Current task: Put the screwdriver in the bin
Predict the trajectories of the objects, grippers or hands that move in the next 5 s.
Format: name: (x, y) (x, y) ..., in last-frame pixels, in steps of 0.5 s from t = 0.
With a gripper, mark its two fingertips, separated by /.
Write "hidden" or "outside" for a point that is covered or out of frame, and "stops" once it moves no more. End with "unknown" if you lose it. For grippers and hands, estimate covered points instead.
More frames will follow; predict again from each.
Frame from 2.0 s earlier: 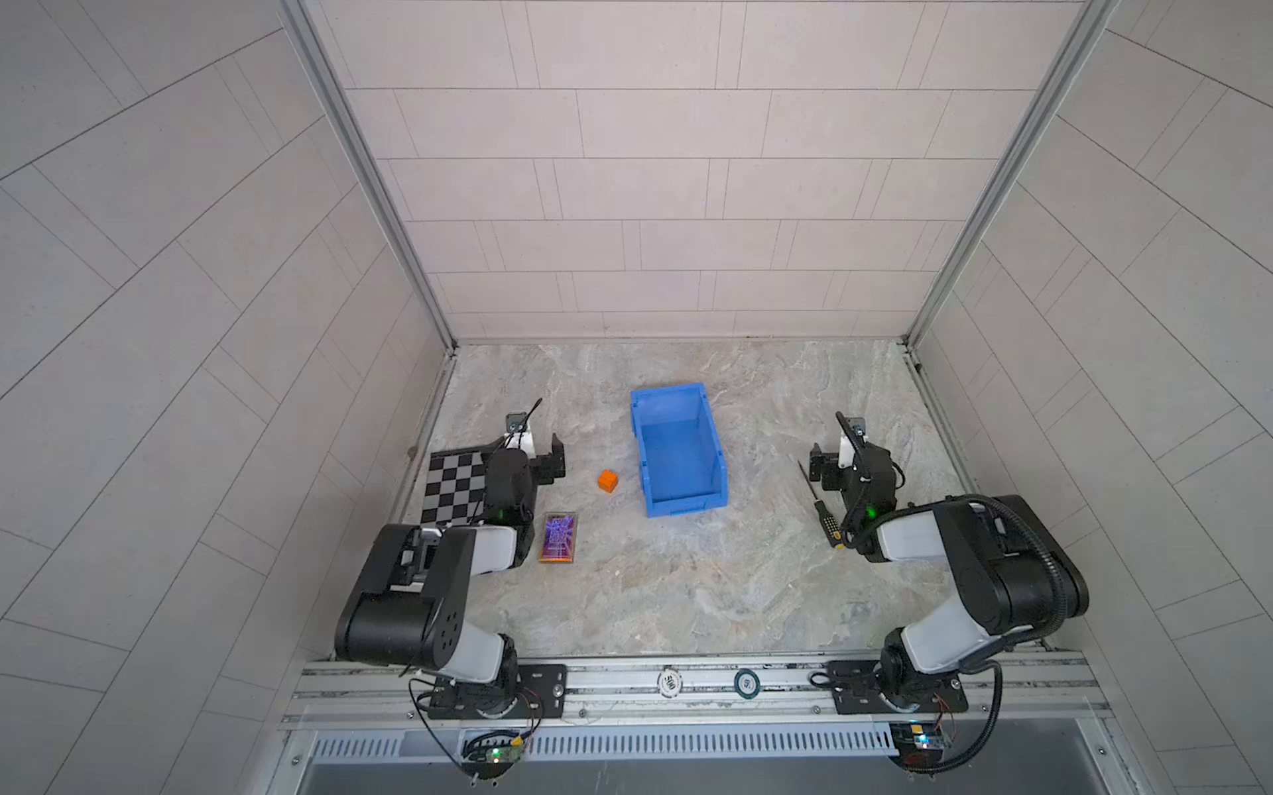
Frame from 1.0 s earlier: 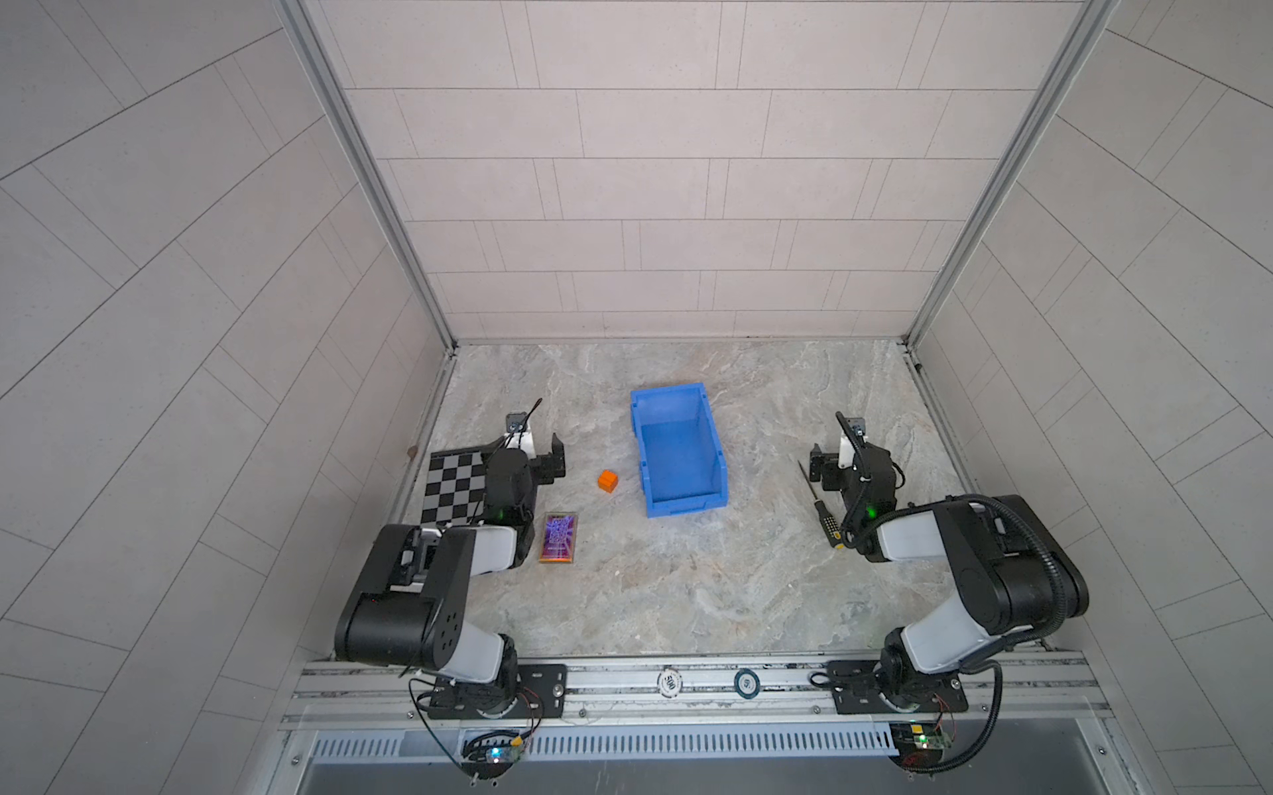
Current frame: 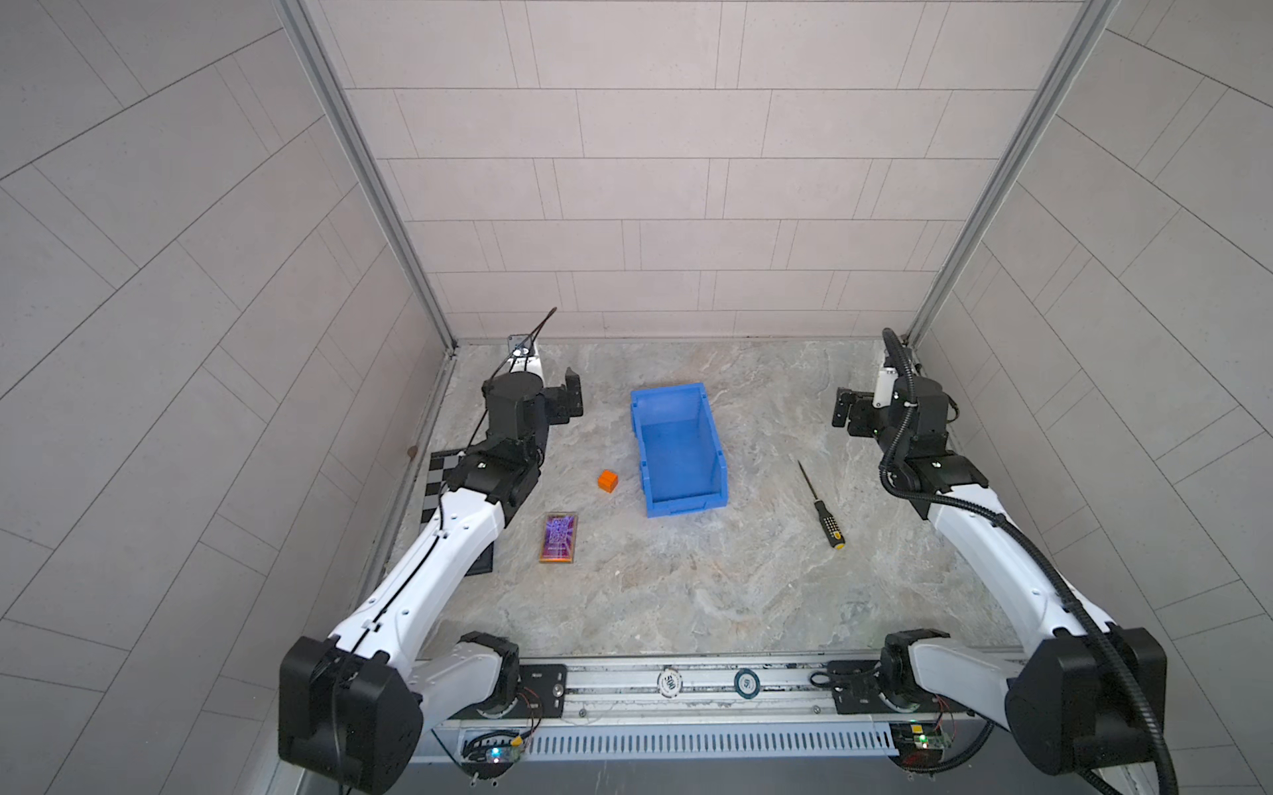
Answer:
black and yellow screwdriver: (821, 507) (821, 507) (821, 507) (821, 507) (821, 507) (821, 507) (821, 507) (821, 507) (825, 507) (829, 505) (797, 446)
right gripper: (839, 390)/(901, 390) (821, 421)/(881, 421) (815, 477)/(871, 477) (817, 505)/(869, 505) (814, 514)/(862, 514) (815, 517)/(856, 515) (818, 517)/(852, 515) (818, 519)/(850, 517) (818, 521)/(838, 519) (819, 519)/(837, 517) (790, 466)/(808, 464)

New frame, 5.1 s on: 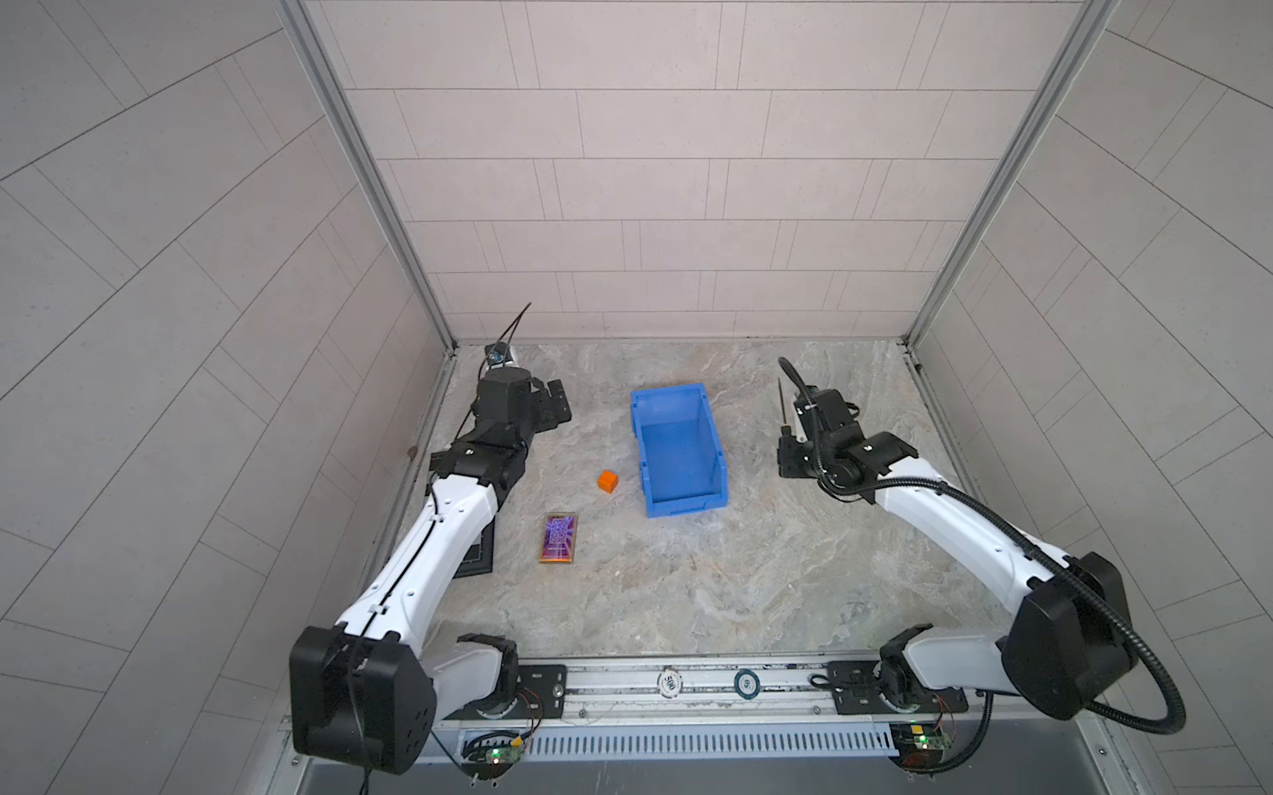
black and yellow screwdriver: (788, 429) (693, 411) (677, 437) (672, 455) stops
left gripper: (495, 384)/(555, 380) (489, 383)/(548, 377) (487, 382)/(547, 376) (487, 382)/(546, 376) (484, 382)/(544, 376) (480, 382)/(540, 375) (476, 383)/(537, 375) (472, 388)/(534, 380) (467, 397)/(529, 389) (460, 419)/(522, 411) (476, 438)/(534, 431)
right gripper: (782, 451)/(800, 449) (690, 433)/(706, 429) (673, 458)/(689, 453) (670, 473)/(686, 466) (666, 478)/(688, 468) (662, 475)/(693, 464) (672, 453)/(705, 444) (724, 422)/(763, 416) (816, 426)/(862, 424) (843, 437)/(893, 439) (840, 454)/(889, 454)

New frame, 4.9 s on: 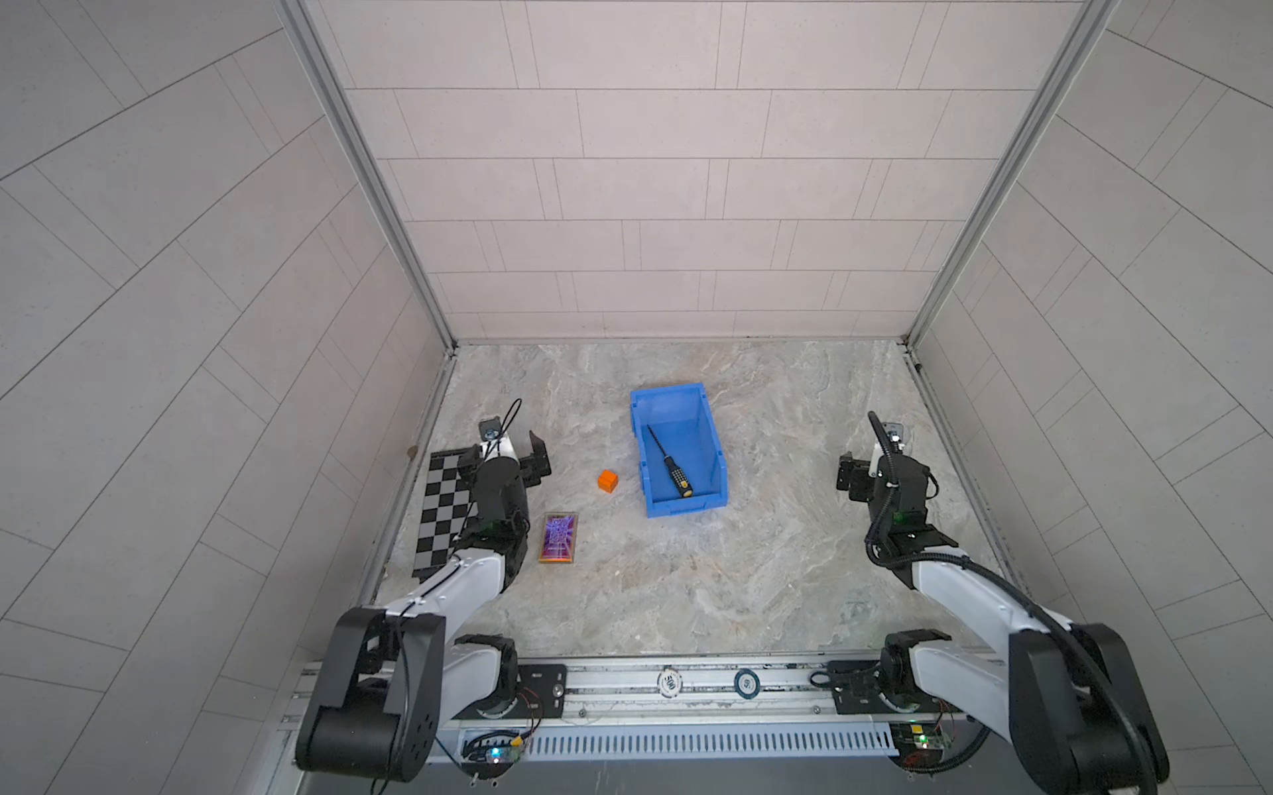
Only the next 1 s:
left gripper: (473, 437)/(531, 429) (494, 443)/(550, 440) (501, 435)/(555, 433)

